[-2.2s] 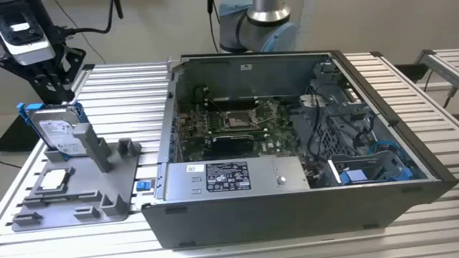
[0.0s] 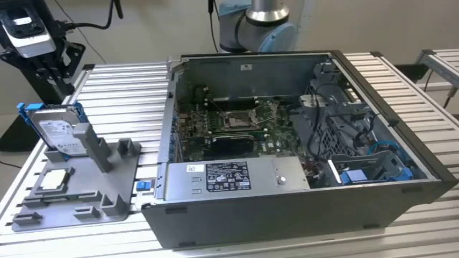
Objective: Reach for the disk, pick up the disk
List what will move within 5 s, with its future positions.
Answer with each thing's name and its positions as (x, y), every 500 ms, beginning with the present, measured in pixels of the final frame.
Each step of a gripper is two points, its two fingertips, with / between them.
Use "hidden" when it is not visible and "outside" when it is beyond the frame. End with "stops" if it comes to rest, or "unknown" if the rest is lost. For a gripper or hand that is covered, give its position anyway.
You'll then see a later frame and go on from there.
gripper: (68, 96)/(68, 96) (57, 95)/(57, 95) (45, 96)/(45, 96) (33, 97)/(33, 97) (28, 98)/(28, 98) stops

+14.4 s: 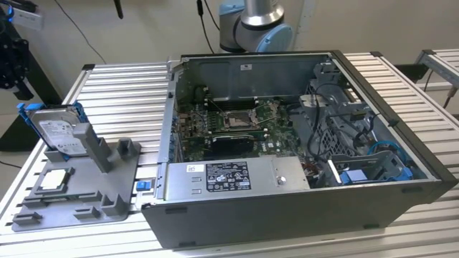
gripper: (25, 102)/(25, 102) (25, 102)/(25, 102) (34, 83)/(6, 112) (36, 84)/(8, 113) (38, 88)/(12, 117) (41, 91)/(15, 120) (43, 95)/(19, 123) (45, 97)/(21, 126) stops

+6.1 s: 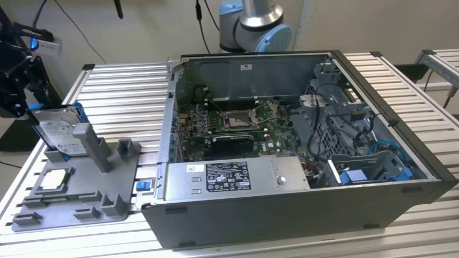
gripper: (48, 102)/(26, 131) (50, 105)/(28, 134) (52, 108)/(31, 137) (53, 110)/(33, 139) (53, 111)/(35, 140) (55, 112)/(38, 141) (56, 112)/(41, 142) stops

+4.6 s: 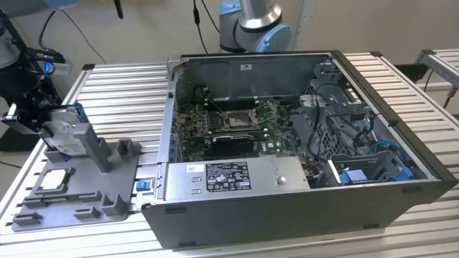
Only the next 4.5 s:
gripper: (57, 114)/(43, 144) (57, 114)/(43, 144) (57, 114)/(43, 144) (57, 114)/(43, 144) (57, 114)/(43, 143) (57, 114)/(42, 143) (57, 114)/(42, 143) (57, 114)/(42, 143) (54, 129)/(51, 133) (53, 131)/(53, 131)

